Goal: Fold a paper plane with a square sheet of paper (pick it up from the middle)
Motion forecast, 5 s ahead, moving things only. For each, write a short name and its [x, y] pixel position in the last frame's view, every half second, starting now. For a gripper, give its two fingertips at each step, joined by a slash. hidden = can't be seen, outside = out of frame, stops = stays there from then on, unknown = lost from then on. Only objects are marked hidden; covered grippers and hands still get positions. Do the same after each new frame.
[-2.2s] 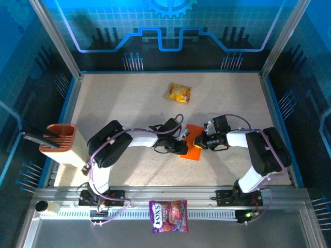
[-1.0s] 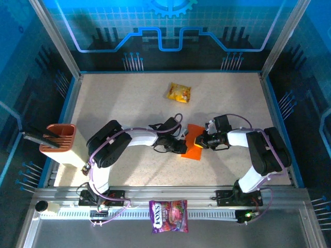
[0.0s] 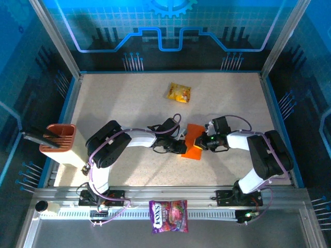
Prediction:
orange folded paper: [192, 142] [192, 142] [192, 142] [192, 143] [192, 145] [191, 145] [191, 144] [191, 145] [190, 145] [197, 142] [206, 139]
robot's left gripper: [185, 152]/[186, 152] [185, 152]/[185, 152] [185, 152]/[186, 152] [185, 154]/[185, 154] [187, 146]/[187, 146] [186, 147]/[186, 147] [186, 147]/[186, 147] [186, 147]/[186, 147] [185, 147]/[185, 147] [181, 143]/[183, 143] [156, 124]/[160, 124]
robot's right gripper: [194, 145]/[195, 145] [189, 147]/[189, 147] [199, 143]/[199, 143] [205, 138]/[205, 138] [201, 146]/[204, 148] [193, 156]/[199, 159] [189, 151]/[195, 155] [193, 142]/[196, 145] [196, 141]/[197, 142] [198, 140]/[198, 140] [201, 126]/[201, 126]

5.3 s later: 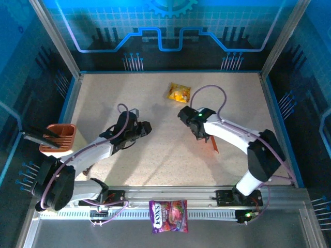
orange folded paper: [211, 137] [186, 142] [181, 142] [181, 142] [182, 141] [182, 141] [182, 141] [182, 141] [181, 140] [179, 137] [178, 137]
robot's left gripper: [144, 128]/[150, 126] [138, 125]/[143, 122] [148, 132]/[152, 130] [167, 139]/[171, 138] [170, 141]/[174, 140] [172, 144]/[176, 142] [173, 144]/[177, 143] [175, 144]/[176, 143] [173, 140]/[174, 140] stops
robot's right gripper: [209, 130]/[209, 130] [178, 139]/[180, 139] [178, 134]/[181, 135] [186, 141]/[187, 141] [188, 143]/[188, 143] [188, 143]/[188, 143] [188, 143]/[188, 143] [186, 141]/[189, 142] [187, 136]/[192, 137] [172, 155]/[179, 149] [171, 157]/[177, 149]

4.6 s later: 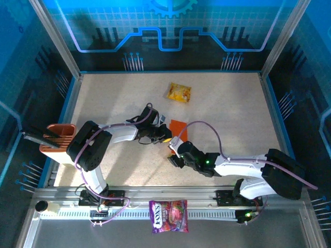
orange folded paper: [178, 137] [178, 137] [178, 136] [178, 136] [178, 136] [178, 138] [178, 139] [177, 142] [176, 146] stops
robot's left gripper: [172, 138]/[172, 138] [172, 138]/[172, 138] [173, 137]/[173, 137] [173, 136]/[173, 136] [173, 136]/[173, 136] [173, 136]/[174, 136] [163, 135]/[169, 131] [160, 132]/[166, 129] [171, 132]/[175, 131] [176, 138]/[178, 137] [175, 139]/[177, 139]
robot's right gripper: [171, 155]/[178, 148] [172, 155]/[178, 148] [177, 150]/[182, 145] [177, 150]/[180, 146] [178, 149]/[179, 147] [177, 148]/[178, 148] [177, 149]/[178, 149] [175, 152]/[175, 152] [173, 156]/[173, 156] [174, 157]/[174, 156] [177, 155]/[178, 155]

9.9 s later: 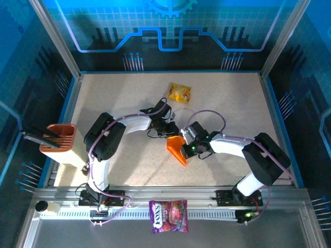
robot's left gripper: [176, 136]/[178, 136] [173, 138]/[173, 138] [179, 148]/[180, 148] [178, 150]/[178, 149] [175, 151]/[176, 150] [176, 154]/[176, 153] stops
robot's right gripper: [183, 153]/[183, 153] [183, 153]/[183, 153] [183, 153]/[183, 153] [183, 153]/[183, 153] [183, 153]/[183, 152] [183, 153]/[183, 152] [181, 152]/[184, 151] [179, 151]/[180, 151] [182, 164]/[182, 164] stops

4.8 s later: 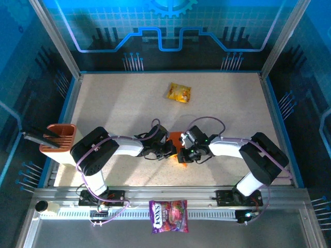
robot's left gripper: [176, 154]/[176, 154] [177, 154]/[177, 154] [177, 153]/[177, 153] [175, 152]/[177, 151] [179, 157]/[179, 157] [173, 151]/[174, 151] [170, 145]/[170, 145] [171, 149]/[171, 149] [165, 143]/[165, 143] [175, 148]/[175, 148] [175, 148]/[175, 148]
robot's right gripper: [179, 161]/[179, 161] [187, 167]/[188, 167] [182, 160]/[182, 160] [184, 162]/[184, 162] [184, 162]/[184, 162] [184, 162]/[184, 162] [184, 162]/[184, 162] [184, 162]/[184, 162] [184, 161]/[184, 161] [185, 161]/[185, 161] [178, 156]/[178, 156]

